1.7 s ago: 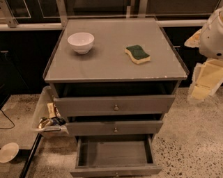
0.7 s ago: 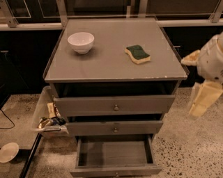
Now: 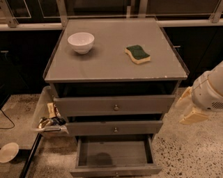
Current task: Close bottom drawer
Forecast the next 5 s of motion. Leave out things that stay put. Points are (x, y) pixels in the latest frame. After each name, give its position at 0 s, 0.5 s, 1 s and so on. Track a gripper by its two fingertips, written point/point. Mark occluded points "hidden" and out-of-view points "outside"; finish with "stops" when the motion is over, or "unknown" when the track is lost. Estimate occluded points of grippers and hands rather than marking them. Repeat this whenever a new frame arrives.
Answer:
robot gripper with yellow fingers: (175, 106)/(180, 122) (177, 109)/(179, 119) (175, 125)/(176, 131) (170, 141)/(171, 147) (163, 148)/(163, 153) (162, 148)/(162, 153) (159, 152)/(160, 157) (156, 157)/(157, 161) (153, 161)/(154, 164) (151, 163)/(152, 166) (148, 165)/(148, 168)

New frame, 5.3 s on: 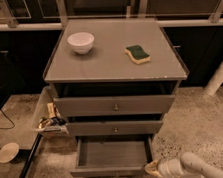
grey wooden drawer with knob: (115, 155) (115, 155) (115, 155) (115, 154) (115, 153) (115, 151) (115, 143) (115, 140) (115, 139) stops
robot gripper with yellow fingers: (145, 167)/(146, 170) (142, 170)/(143, 172) (141, 170)/(142, 173) (141, 170)/(142, 174) (141, 169)/(143, 176) (141, 165)/(143, 177) (140, 154)/(140, 177) (136, 153)/(136, 162) (136, 151)/(136, 154) (136, 149)/(136, 153) (136, 148)/(136, 156)

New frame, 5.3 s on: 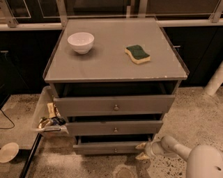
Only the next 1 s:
grey wooden drawer with knob: (115, 138) (114, 133) (114, 133)
robot gripper with yellow fingers: (136, 147)/(136, 158) (138, 141)/(139, 167) (138, 140)/(139, 169)

